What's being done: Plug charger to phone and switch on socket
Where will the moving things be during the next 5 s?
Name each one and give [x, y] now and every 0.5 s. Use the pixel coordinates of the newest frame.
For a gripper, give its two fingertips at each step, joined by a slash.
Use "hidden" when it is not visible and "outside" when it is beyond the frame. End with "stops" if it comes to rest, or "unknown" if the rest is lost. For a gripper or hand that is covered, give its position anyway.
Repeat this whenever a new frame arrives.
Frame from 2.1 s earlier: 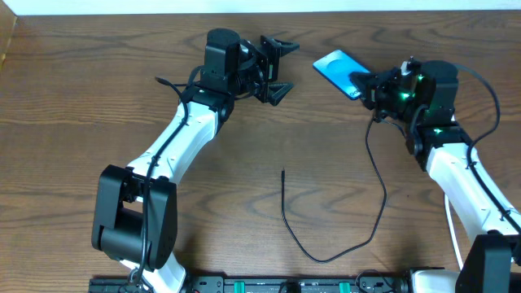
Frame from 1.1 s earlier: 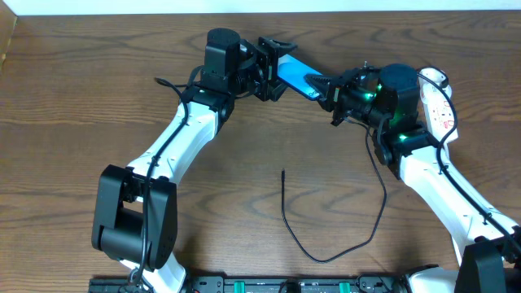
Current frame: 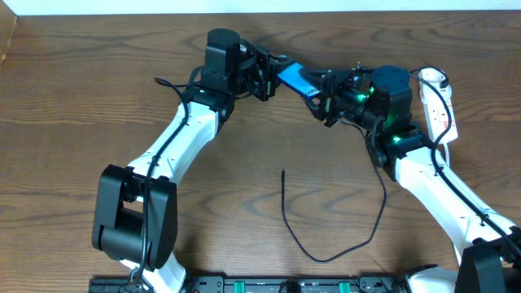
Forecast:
blue-screen smartphone: [296, 78] [261, 66] [228, 77] [215, 81] [215, 81] [215, 81] [215, 81] [215, 81] [214, 78] [212, 66] [210, 55]
black charger cable: [363, 169] [363, 169] [363, 169] [363, 169] [363, 169] [363, 169] [363, 169] [361, 167] [355, 157] [347, 146] [342, 143]
robot's left gripper: [293, 62]/[293, 61] [254, 51]/[254, 50] [228, 56]/[228, 55] [222, 57]/[222, 56] [221, 56]/[221, 55] [221, 56]/[221, 55] [221, 56]/[221, 55] [221, 56]/[221, 55] [221, 57]/[221, 56] [216, 34]/[216, 33] [211, 24]/[211, 23]
robot's right gripper: [301, 71]/[299, 88] [319, 57]/[321, 86] [315, 78]/[328, 102] [283, 131]/[315, 144] [271, 169]/[307, 173] [267, 179]/[301, 180] [278, 181]/[292, 182] [285, 182]/[285, 182] [266, 150]/[266, 150] [255, 112]/[255, 112] [248, 119]/[248, 119]

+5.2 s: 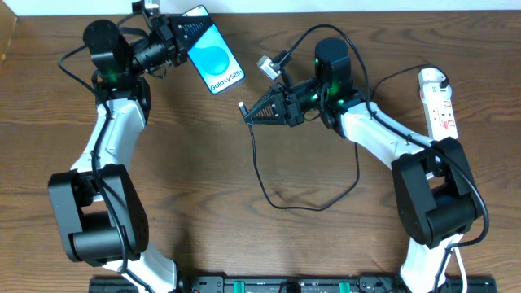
blue-screen smartphone: [209, 50] [216, 54] [223, 57] [229, 57] [231, 57] [234, 57] [235, 56] [236, 58] [236, 61] [236, 64] [203, 58]
robot's left gripper: [210, 21]/[210, 20] [227, 25]/[227, 25] [229, 28]/[229, 28] [235, 28]/[235, 28] [238, 28]/[238, 28] [241, 28]/[241, 28] [241, 28]/[241, 27] [242, 29]/[242, 28] [244, 35]/[245, 35] [245, 37]/[245, 37] [242, 33]/[242, 32]
robot's right gripper: [245, 119]/[245, 119] [246, 116]/[246, 116] [249, 113]/[249, 113] [249, 114]/[249, 114] [249, 114]/[249, 114] [249, 114]/[249, 114] [249, 114]/[249, 114] [249, 114]/[249, 114] [248, 117]/[248, 117] [256, 110]/[256, 110] [256, 110]/[256, 110]

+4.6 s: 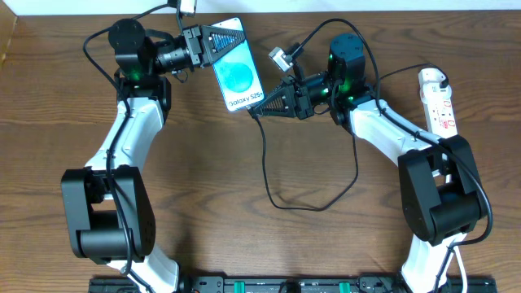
blue-screen smartphone: [236, 64] [194, 56] [159, 51] [149, 57] [138, 60] [138, 62] [138, 63] [134, 65] [138, 66] [154, 66] [169, 65]
black charger cable: [343, 142] [339, 147] [335, 152] [335, 152] [335, 152] [335, 152] [335, 152] [336, 153] [334, 151] [329, 148] [324, 144]
robot's left gripper: [244, 37]/[245, 37] [234, 30]/[234, 30] [152, 23]/[152, 22] [142, 27]/[142, 27] [135, 32]/[135, 31] [136, 33]/[136, 32] [136, 33]/[136, 33] [138, 35]/[137, 35] [132, 40]/[132, 39] [155, 34]/[155, 33] [178, 34]/[178, 34]
robot's right gripper: [256, 110]/[256, 110] [256, 110]/[256, 110] [249, 112]/[259, 117] [231, 152]/[262, 148] [227, 145]/[261, 138] [225, 157]/[249, 150] [235, 151]/[242, 149] [237, 149]/[238, 149] [239, 145]/[239, 145] [239, 125]/[239, 125] [218, 134]/[218, 134]

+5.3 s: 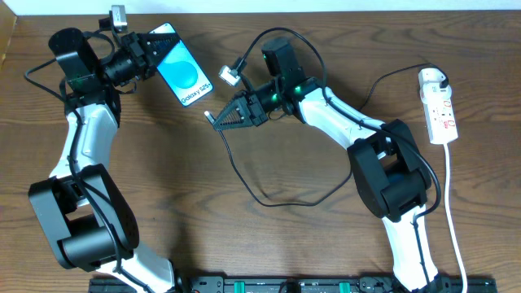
blue-screen smartphone: [178, 65] [184, 66] [186, 68] [187, 68] [187, 68] [185, 66] [183, 60] [171, 51] [158, 43] [159, 40] [162, 39]
black charger cable: [321, 142] [320, 140] [319, 139] [320, 139] [319, 139] [318, 138] [316, 136] [315, 133] [314, 130] [311, 128] [309, 129]
robot's left gripper: [177, 38]/[177, 37] [179, 38]/[179, 38] [186, 41]/[186, 41] [186, 41]/[186, 41] [190, 41]/[190, 40] [188, 39]/[188, 39] [184, 33]/[184, 32] [159, 21]/[159, 21] [152, 11]/[152, 10] [157, 10]/[157, 9] [158, 10]/[158, 9]
robot's right gripper: [214, 126]/[214, 126] [211, 120]/[211, 120] [211, 120]/[211, 120] [215, 116]/[215, 116] [213, 116]/[213, 116] [210, 113]/[210, 113] [207, 108]/[207, 108] [211, 99]/[211, 99] [207, 84]/[207, 84] [199, 91]/[199, 91] [198, 90]/[198, 90]

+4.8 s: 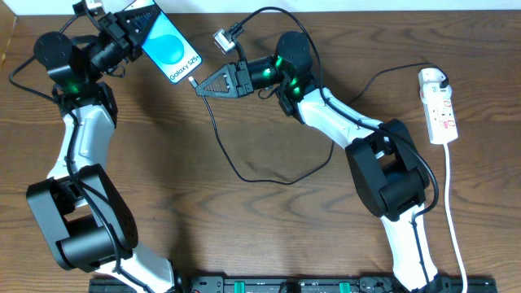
blue-screen smartphone: [161, 39] [162, 40] [165, 41] [170, 44] [172, 50] [166, 57] [168, 67] [226, 101] [282, 137] [282, 140] [277, 141]
black charger cable: [309, 129] [310, 128] [310, 128] [310, 129] [311, 131] [308, 133] [308, 137] [331, 152] [359, 168] stops
robot's left gripper: [158, 10]/[157, 9] [159, 11]/[159, 10] [165, 11]/[165, 11] [171, 14]/[171, 14] [174, 20]/[174, 19] [156, 27]/[156, 26] [164, 34]/[163, 33] [237, 87]/[238, 86] [291, 123]/[292, 123] [288, 125]/[296, 120] [280, 127]/[300, 114]
robot's right gripper: [198, 90]/[198, 90] [199, 90]/[199, 90] [200, 89]/[200, 89] [201, 93]/[201, 93] [202, 96]/[202, 96] [215, 87]/[215, 90] [267, 96]/[290, 109] [309, 71]/[340, 84] [312, 69]/[344, 81] stops

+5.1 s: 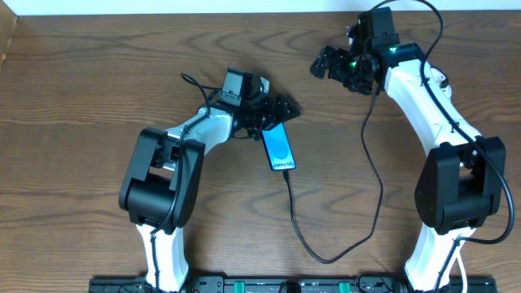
robot's left gripper: [277, 128]/[297, 115] [268, 128]/[290, 114] [264, 125]/[287, 113] [264, 124]/[289, 113] [261, 122]/[288, 113] [217, 133]/[247, 123] [186, 113]/[225, 107] stops
robot's right gripper: [312, 68]/[343, 81] [312, 68]/[343, 81] [312, 68]/[343, 81] [312, 68]/[343, 80] [312, 68]/[343, 80] [312, 68]/[344, 81] [313, 68]/[345, 80] [313, 72]/[345, 80] [395, 49]/[432, 58] [434, 60]/[475, 63] [415, 83]/[450, 86]

